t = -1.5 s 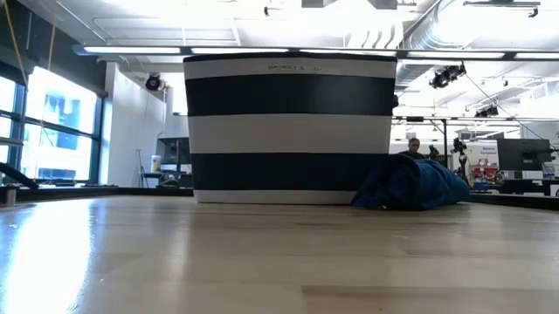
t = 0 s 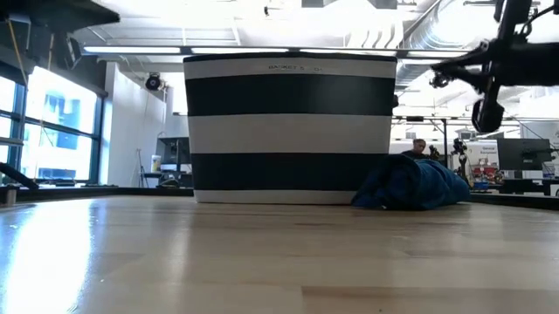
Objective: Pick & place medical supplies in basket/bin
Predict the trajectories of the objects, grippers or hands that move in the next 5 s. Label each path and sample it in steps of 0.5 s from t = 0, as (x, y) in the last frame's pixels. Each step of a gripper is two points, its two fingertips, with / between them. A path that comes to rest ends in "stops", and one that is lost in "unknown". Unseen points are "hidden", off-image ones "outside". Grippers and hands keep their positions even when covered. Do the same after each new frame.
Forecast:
robot's left gripper: (121, 18)/(121, 15) (133, 28)/(132, 24) (146, 64)/(145, 61) (155, 96)/(153, 88) (156, 99)/(155, 91) (155, 99)/(154, 89) (155, 100)/(154, 90) (145, 83)/(141, 71) (128, 72)/(120, 57) stops

